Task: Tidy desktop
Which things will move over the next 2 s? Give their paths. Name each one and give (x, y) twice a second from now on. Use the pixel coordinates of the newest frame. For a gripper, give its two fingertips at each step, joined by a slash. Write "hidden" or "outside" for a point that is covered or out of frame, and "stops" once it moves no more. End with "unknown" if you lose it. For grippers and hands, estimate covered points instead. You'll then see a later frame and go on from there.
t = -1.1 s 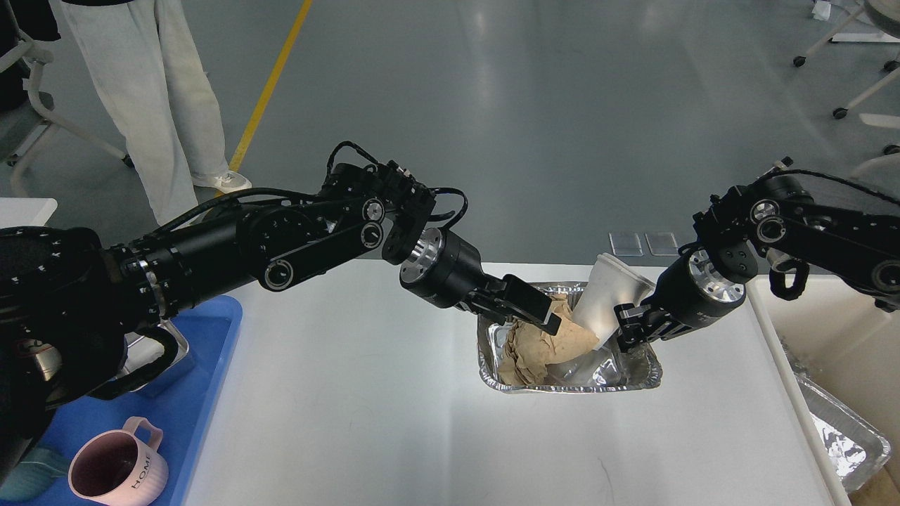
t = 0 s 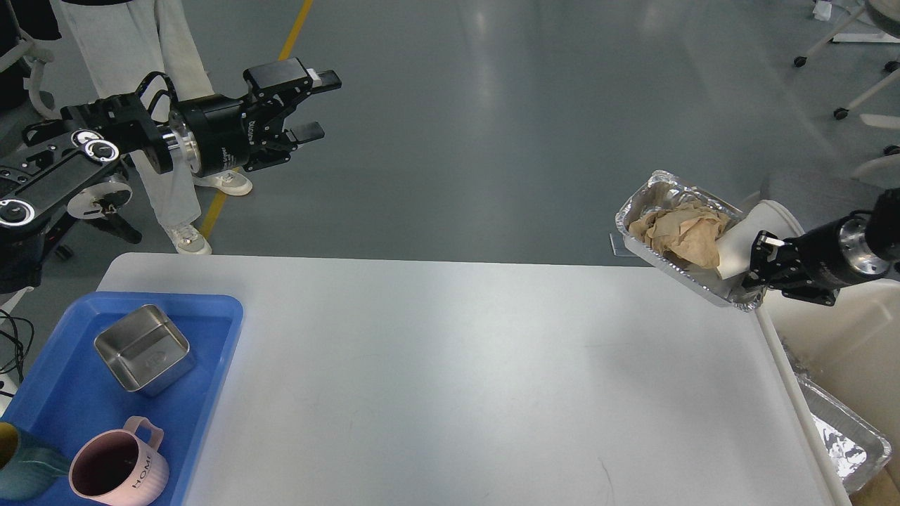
aluminium foil tray: (692, 242) (776, 289) (862, 346) (879, 388) (853, 426)
crumpled brown paper: (683, 235) (769, 279) (856, 335) (868, 378) (836, 420)
white paper cup: (757, 238) hidden hidden hidden (858, 458)
robot's left gripper: (328, 74)/(314, 122) (180, 47)/(206, 104) (127, 58)/(172, 110) (83, 39)/(139, 88) (78, 43)/(133, 92)
robot's right gripper: (747, 284)/(747, 284) (846, 340)/(846, 340) outside outside outside

